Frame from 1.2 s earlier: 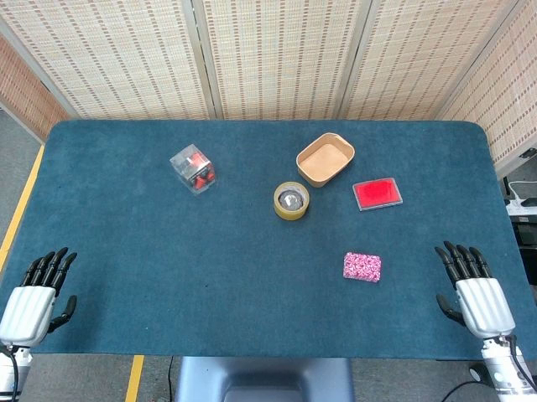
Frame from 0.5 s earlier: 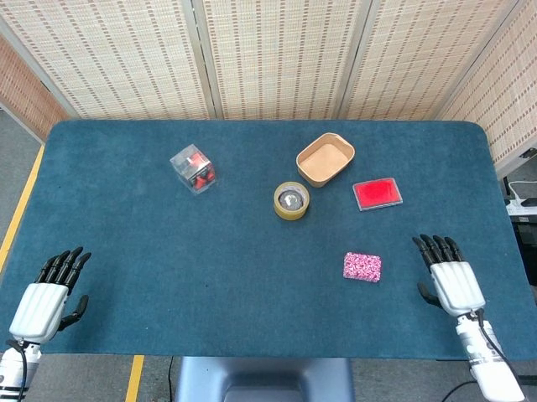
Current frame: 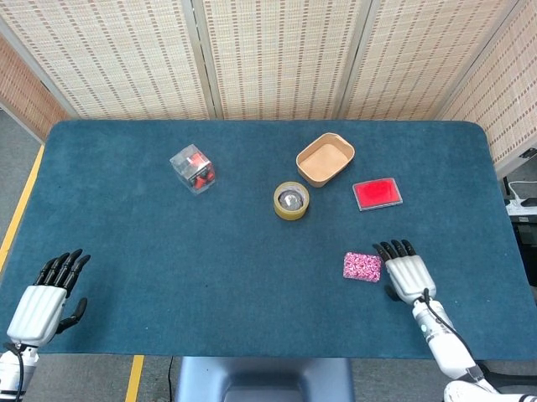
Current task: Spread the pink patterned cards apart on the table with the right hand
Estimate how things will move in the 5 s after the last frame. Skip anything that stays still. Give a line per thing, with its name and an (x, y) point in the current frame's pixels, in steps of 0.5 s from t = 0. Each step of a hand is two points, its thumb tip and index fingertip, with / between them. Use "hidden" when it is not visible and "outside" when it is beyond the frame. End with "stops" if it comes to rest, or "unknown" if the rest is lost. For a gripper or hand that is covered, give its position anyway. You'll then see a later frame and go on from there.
pink patterned card stack: (362, 266) (362, 266) (362, 266) (362, 266) (362, 266) (361, 264) (343, 263) (322, 268) (310, 273) stops
right robot hand: (387, 286)/(375, 245) (375, 283)/(366, 247) (370, 281)/(360, 249) (368, 280)/(357, 249) (367, 278)/(356, 249) (366, 277)/(355, 247) (348, 276)/(337, 246) (328, 281)/(314, 249) (330, 282)/(313, 247) (360, 277)/(345, 240) (369, 281)/(355, 248)

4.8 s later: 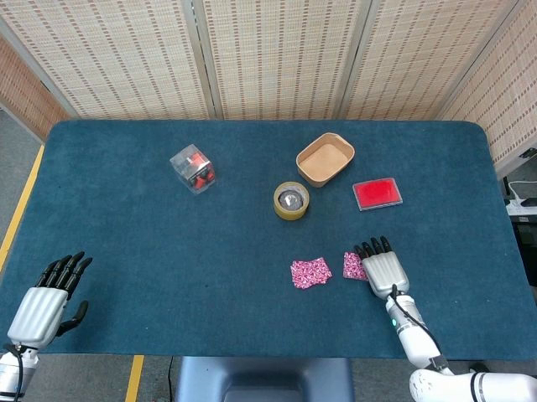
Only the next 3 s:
pink patterned card stack: (362, 267) (361, 268) (360, 268) (357, 266) (352, 288) (351, 307) (352, 309)
right robot hand: (369, 281)/(356, 246) (367, 281)/(354, 250) (366, 280)/(353, 251) (362, 279)/(350, 249) (357, 299)/(343, 272) (354, 315)/(337, 288) (368, 311)/(350, 277)

